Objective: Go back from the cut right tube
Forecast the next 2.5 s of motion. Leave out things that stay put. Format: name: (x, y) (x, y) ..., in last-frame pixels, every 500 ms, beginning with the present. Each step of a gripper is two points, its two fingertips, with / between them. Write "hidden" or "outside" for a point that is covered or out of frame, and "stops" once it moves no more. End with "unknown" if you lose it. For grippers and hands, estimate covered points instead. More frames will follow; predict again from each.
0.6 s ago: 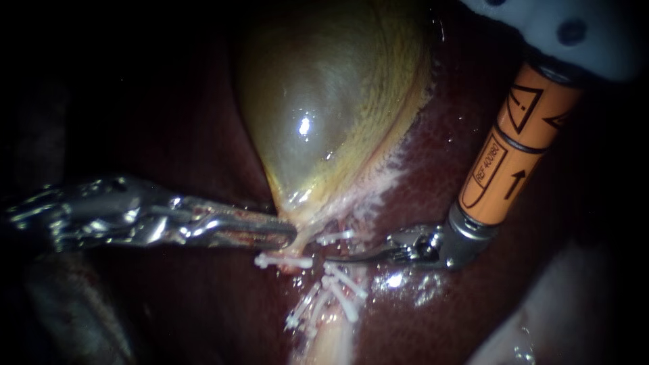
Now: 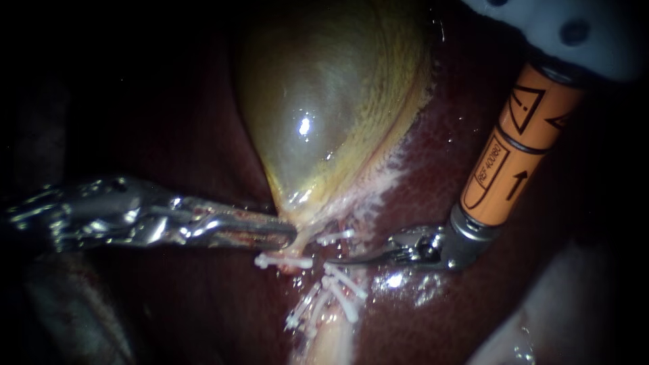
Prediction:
yellow-green gallbladder: (328, 105) (328, 105) (328, 104) (328, 98) (335, 95) (339, 94)
white surgical clip: (283, 262) (283, 262) (284, 259) (288, 249) (306, 247) (319, 248)
white surgical clip: (336, 236) (336, 236) (336, 234) (340, 225) (352, 220) (360, 217)
left gripper: (295, 230)/(291, 242) (295, 230)/(291, 242) (296, 227)/(292, 239) (299, 216)/(296, 228) (317, 214)/(313, 227) (328, 216)/(324, 228)
right gripper: (328, 260)/(329, 263) (350, 254)/(349, 275) (375, 244)/(372, 275) (388, 236)/(399, 271) (394, 235)/(411, 272) (398, 234)/(414, 274)

